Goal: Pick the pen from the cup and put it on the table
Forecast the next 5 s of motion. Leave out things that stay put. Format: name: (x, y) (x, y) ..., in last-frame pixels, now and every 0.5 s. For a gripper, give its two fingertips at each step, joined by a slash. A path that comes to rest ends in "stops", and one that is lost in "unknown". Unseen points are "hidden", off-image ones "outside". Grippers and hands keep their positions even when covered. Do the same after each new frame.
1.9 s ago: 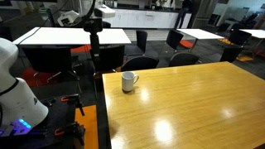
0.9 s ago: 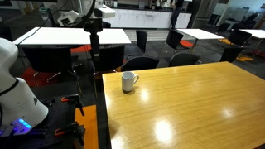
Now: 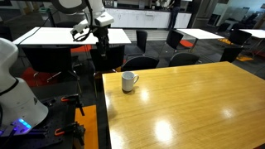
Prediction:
gripper: (106, 59)/(109, 51) (109, 57)/(114, 49) (110, 59)/(117, 52) (110, 59)/(117, 53) (108, 61)/(118, 55) (108, 65)/(118, 58) (115, 66)/(122, 58) (119, 67)/(127, 60) (122, 68)/(129, 62) (123, 71)/(129, 66) (124, 72)/(128, 69)

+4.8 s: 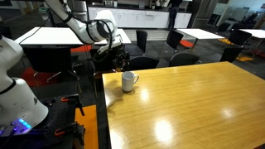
gripper: (124, 72)/(128, 68) (124, 73)/(129, 70) (127, 75)/(130, 72) (129, 77)/(132, 74) (127, 77)/(131, 73) (127, 78)/(131, 75) (128, 80)/(131, 76) stops

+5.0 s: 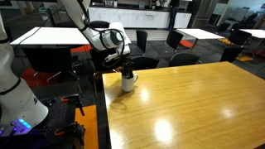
black and white marker pen: hidden hidden (128, 81) (128, 75) (127, 70) (127, 69) (127, 74) (128, 78) (130, 81) (131, 92) (132, 112)
gripper: (129, 80)/(132, 78) (130, 79)/(132, 78) (129, 78)/(131, 77) (128, 72)/(129, 71) (127, 65)/(130, 64) (126, 63)/(129, 62) (124, 72)/(127, 70) (127, 79)/(130, 77) (129, 81)/(132, 79) (130, 84)/(134, 82) (127, 86)/(138, 80)

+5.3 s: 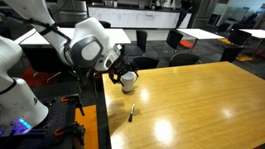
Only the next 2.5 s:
gripper: (124, 84)/(137, 76) (122, 79)/(134, 70) (121, 72)/(132, 62) (120, 65)/(128, 55) (114, 61)/(120, 51) (112, 58)/(118, 50)

